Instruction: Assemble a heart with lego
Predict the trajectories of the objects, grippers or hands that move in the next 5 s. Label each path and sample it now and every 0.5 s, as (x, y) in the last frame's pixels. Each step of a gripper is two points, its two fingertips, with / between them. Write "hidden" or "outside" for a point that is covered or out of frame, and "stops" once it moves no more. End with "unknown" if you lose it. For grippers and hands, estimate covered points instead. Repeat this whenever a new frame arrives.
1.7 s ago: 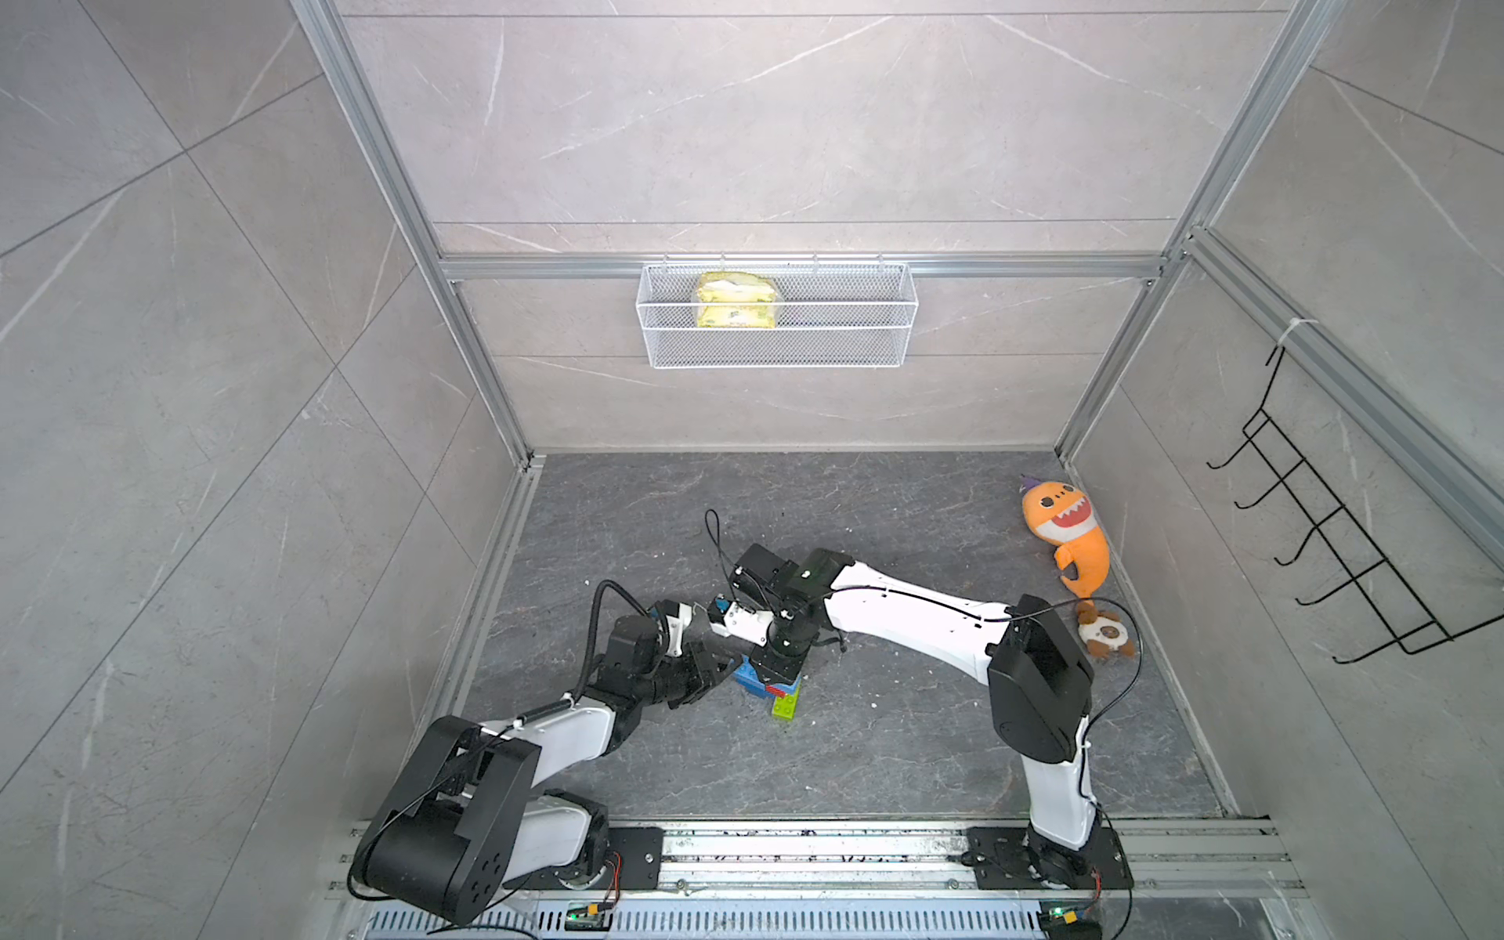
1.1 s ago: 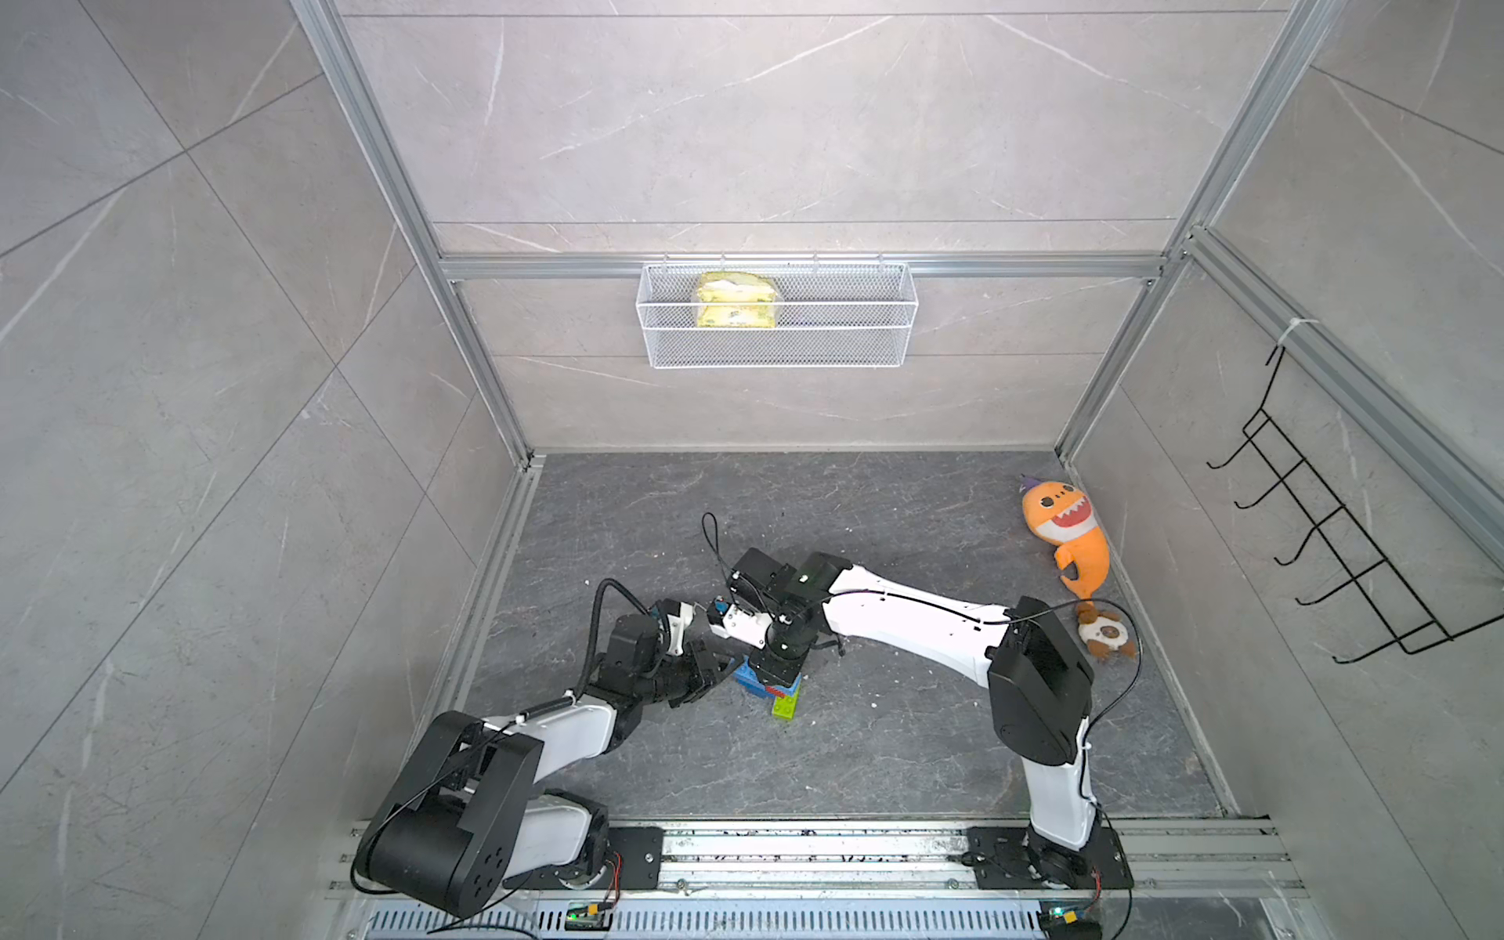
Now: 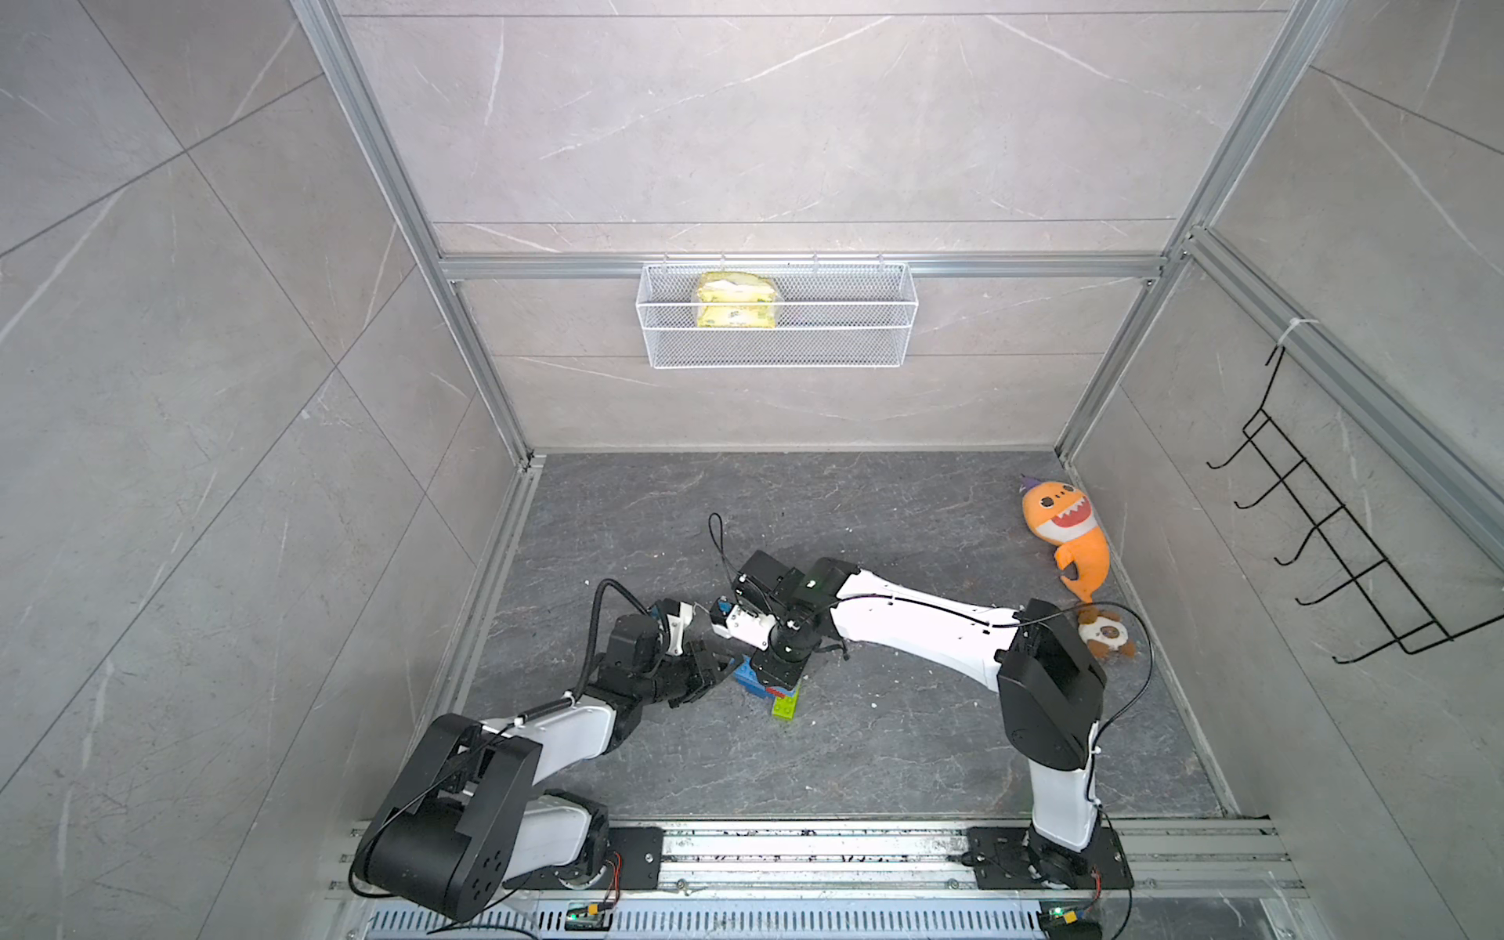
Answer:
robot's left gripper: (729, 668)/(741, 659) (728, 667)/(741, 658) (728, 668)/(740, 658) (728, 668)/(740, 659) (728, 668)/(740, 659) (728, 668)/(740, 659) (725, 669)/(737, 660) (722, 671)/(735, 662) (720, 665)/(735, 655) (732, 621)/(747, 611) (735, 633)/(749, 625)
robot's right gripper: (766, 683)/(775, 666) (767, 683)/(776, 666) (766, 682)/(775, 665) (768, 686)/(777, 669) (768, 688)/(776, 671) (768, 688)/(776, 671) (774, 703)/(788, 675) (800, 659)/(822, 636) (808, 654)/(832, 639) (820, 712)/(837, 704) (785, 704)/(800, 697)

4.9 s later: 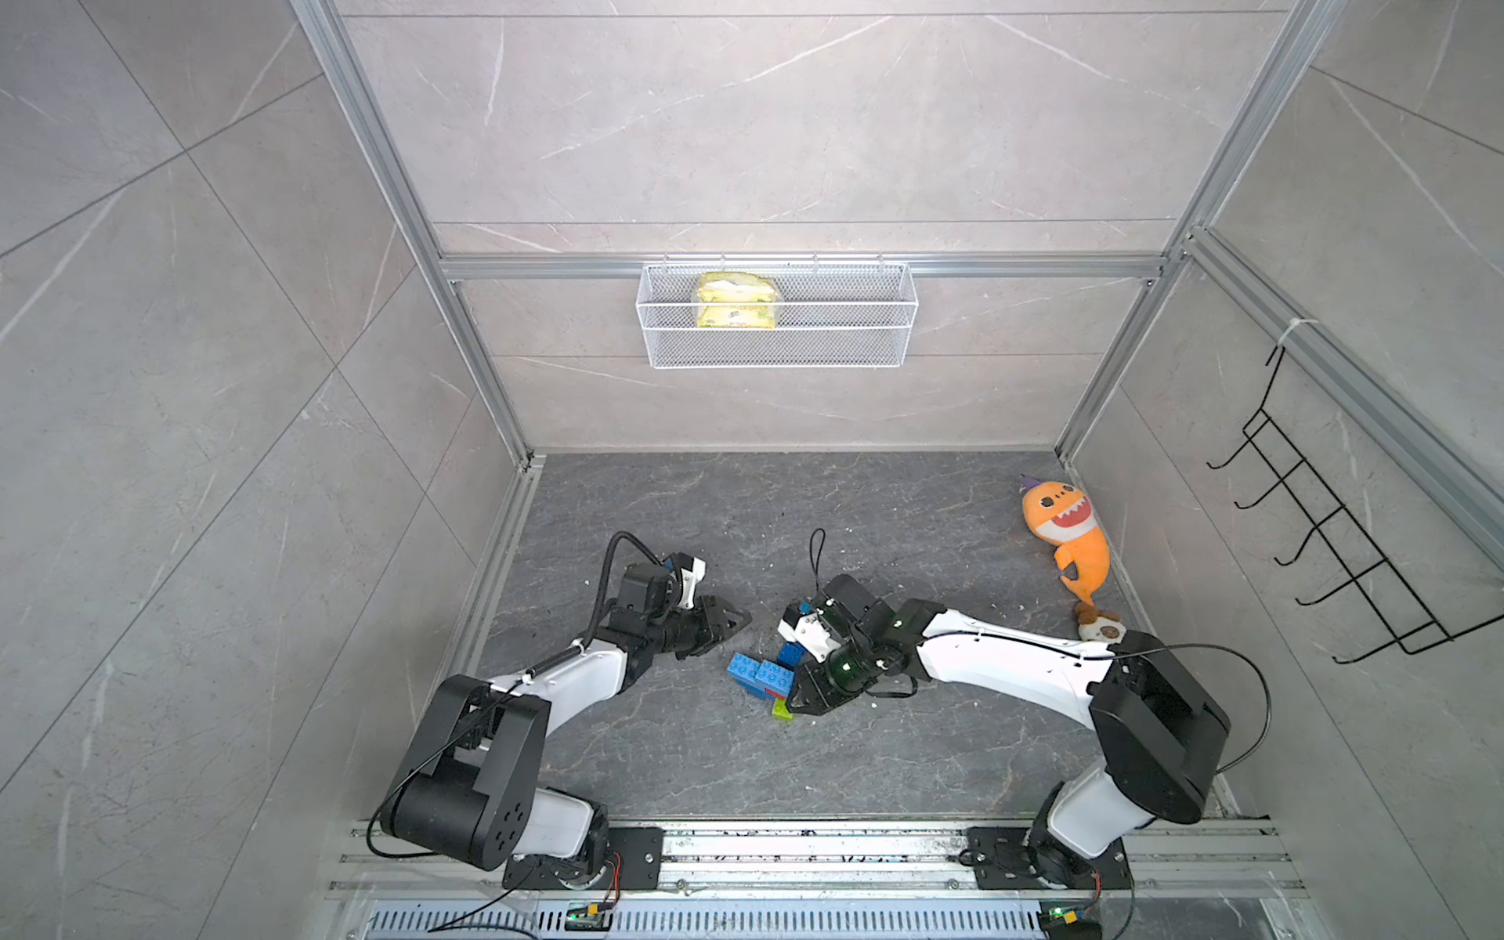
blue and red lego assembly: (761, 677) (754, 672) (752, 660) stops
robot's left gripper: (737, 626)/(750, 617) (732, 637)/(746, 629) (725, 644)/(739, 636) (715, 659)/(729, 650) (709, 658)/(726, 648) (684, 646)/(701, 632) stops
robot's right gripper: (788, 708)/(803, 701) (783, 685)/(798, 678) (770, 658)/(785, 651) (754, 639)/(769, 632) (766, 629)/(782, 621) (794, 692)/(826, 676) (775, 712)/(812, 699) (769, 701)/(805, 690) (793, 698)/(819, 688) stops

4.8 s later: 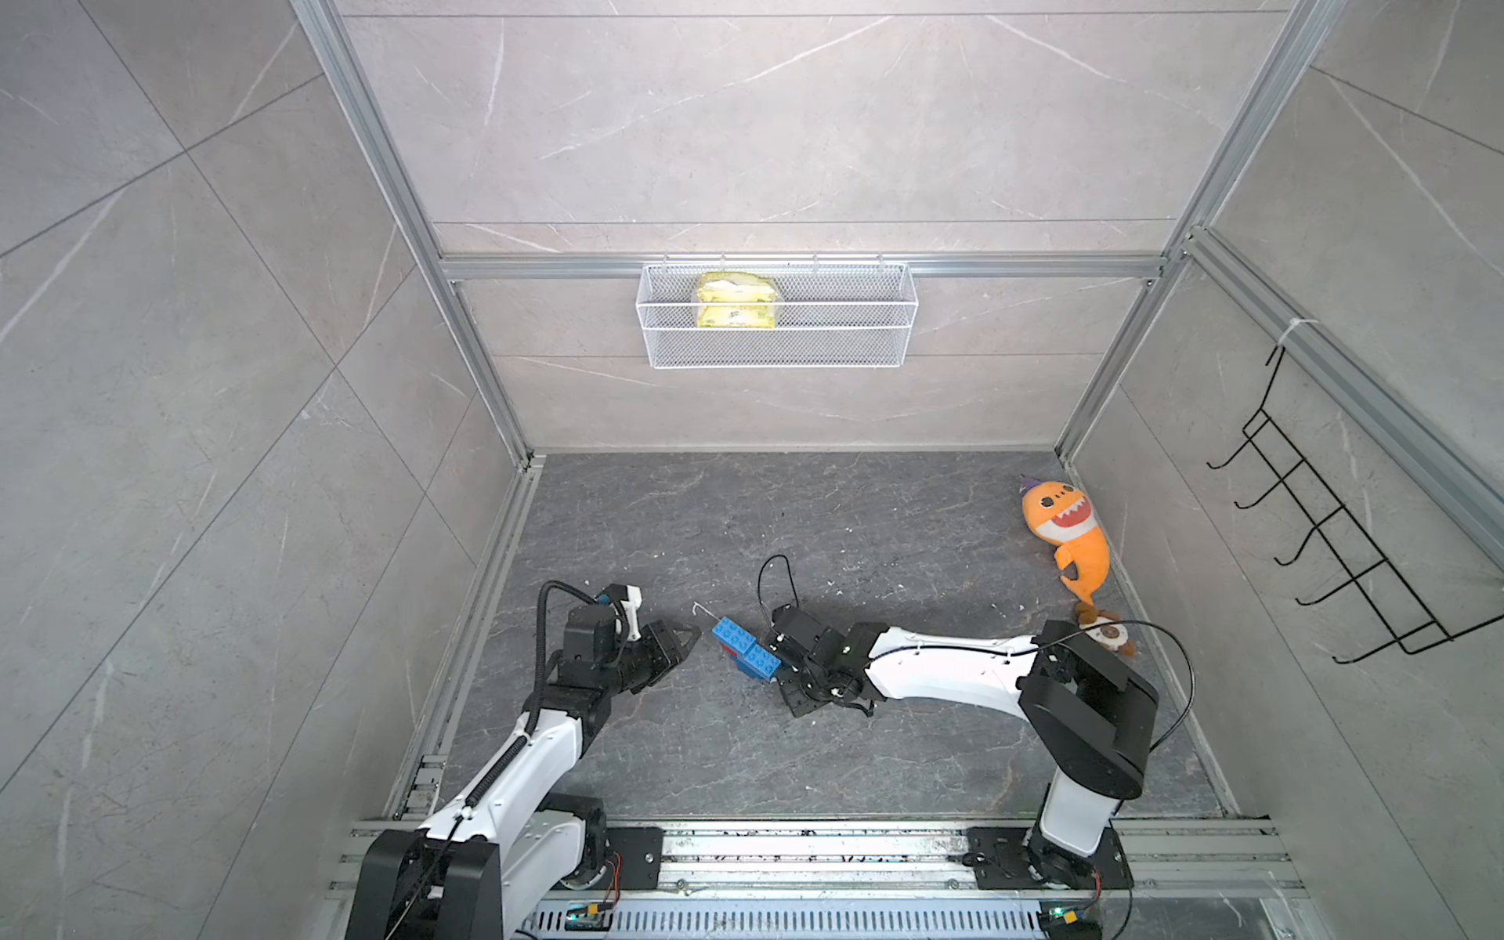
robot's left gripper: (681, 645)/(698, 631) (693, 651)/(712, 634) (706, 631)/(721, 616) (712, 629)/(724, 617) (714, 625)/(724, 615) (715, 627)/(724, 619) (718, 628)/(728, 619) stops
robot's right gripper: (790, 692)/(807, 684) (814, 669)/(829, 660) (779, 654)/(791, 641) (769, 659)/(780, 645) (757, 655)/(768, 641) (759, 658)/(770, 644) stops

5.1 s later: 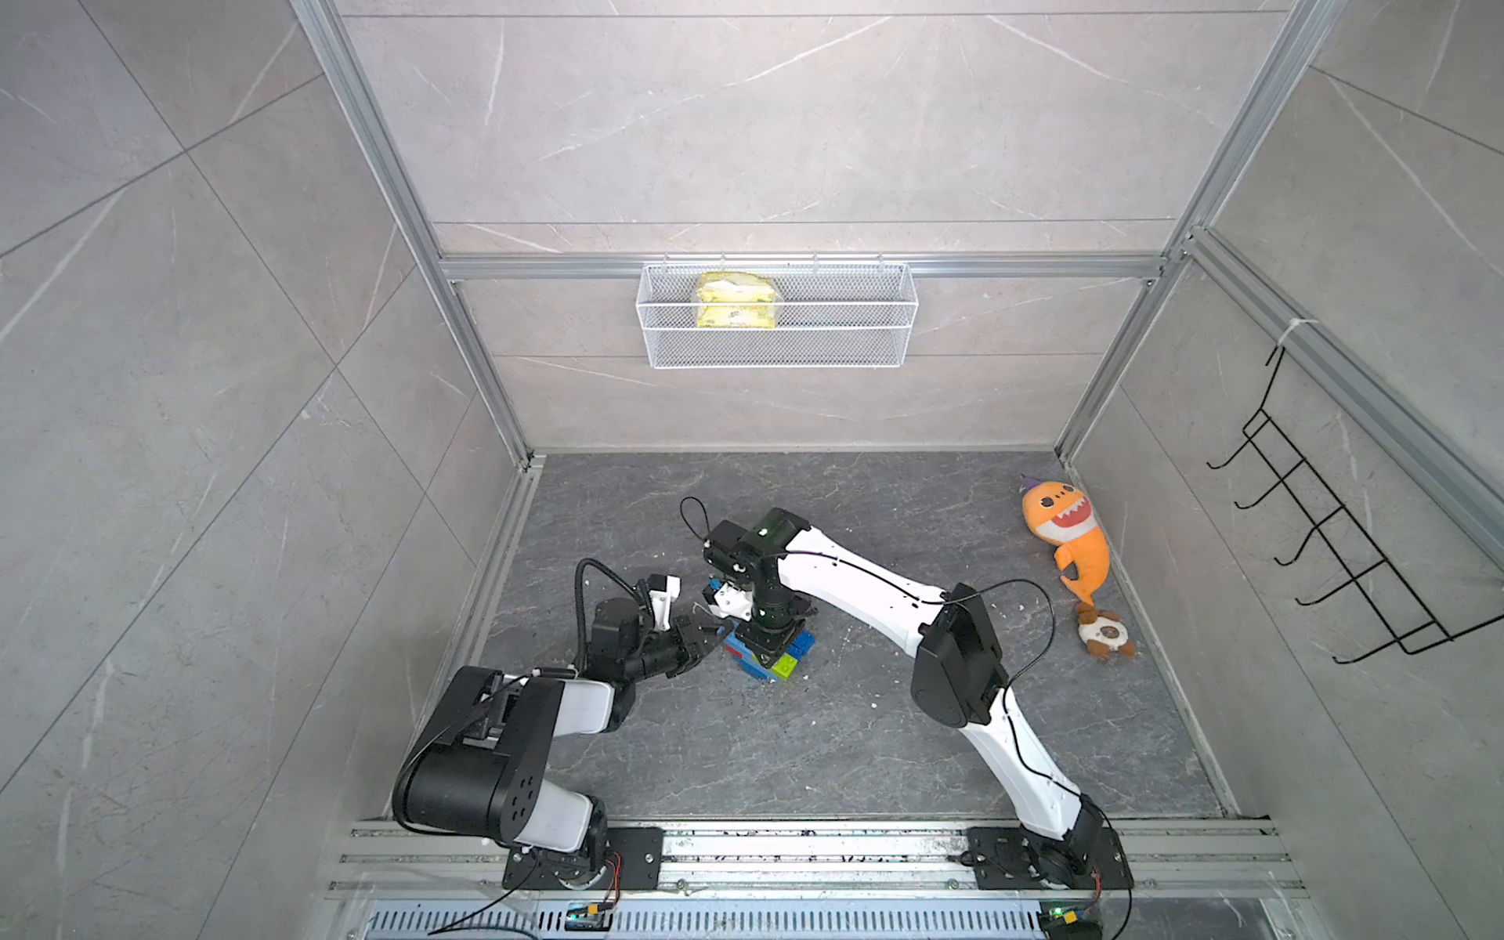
robot's right gripper: (768, 663)/(779, 649) (767, 664)/(778, 650) (763, 659)/(781, 636) (803, 631)/(826, 613) (797, 639)/(817, 623) (818, 638)/(838, 623) stops

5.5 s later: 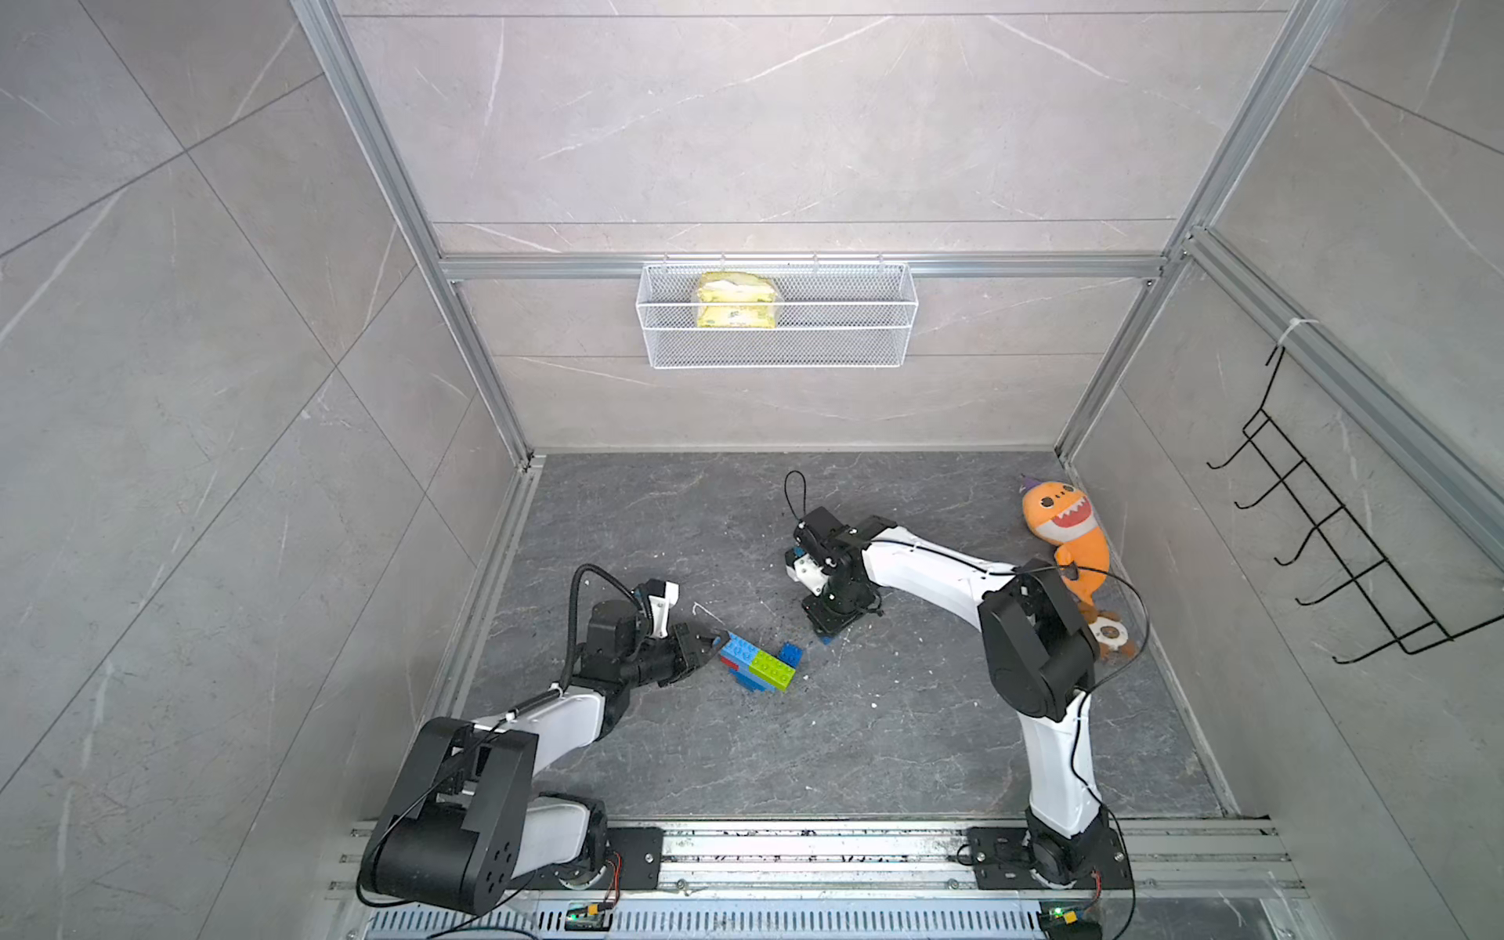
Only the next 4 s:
robot's right gripper: (820, 632)/(833, 622) (789, 647)/(800, 633) (775, 668)/(785, 653) stops

